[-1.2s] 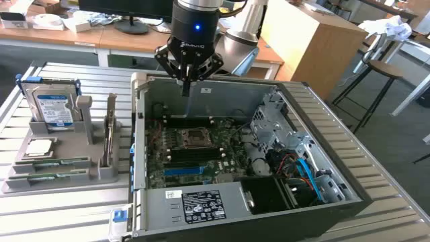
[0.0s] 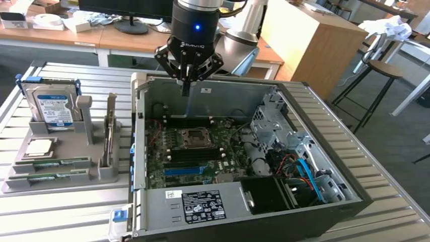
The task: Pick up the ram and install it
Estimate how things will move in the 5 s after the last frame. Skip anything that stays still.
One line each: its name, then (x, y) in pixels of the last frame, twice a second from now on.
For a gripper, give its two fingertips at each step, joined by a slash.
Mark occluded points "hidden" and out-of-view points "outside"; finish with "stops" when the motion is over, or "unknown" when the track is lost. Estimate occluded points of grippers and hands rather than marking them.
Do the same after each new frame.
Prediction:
black Robotiq gripper: (184, 95)/(187, 95) (179, 95)/(182, 95) (174, 95)/(177, 95) (168, 94)/(172, 94) (163, 94)/(167, 94) (156, 94)/(161, 94) (150, 94)/(154, 94) (143, 94)/(147, 94) (136, 94)/(140, 94) (129, 93)/(133, 93) (121, 93)/(126, 93)

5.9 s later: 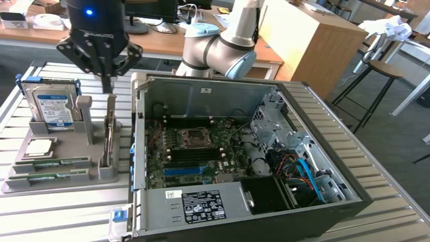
black Robotiq gripper: (105, 92)/(110, 92) (96, 92)/(102, 92) (88, 91)/(93, 91) (80, 91)/(84, 91) (71, 91)/(76, 91) (63, 91)/(68, 90) (54, 91)/(60, 90) (48, 90)/(54, 90) (42, 90)/(47, 89) (37, 91)/(43, 89) (36, 92)/(43, 90)

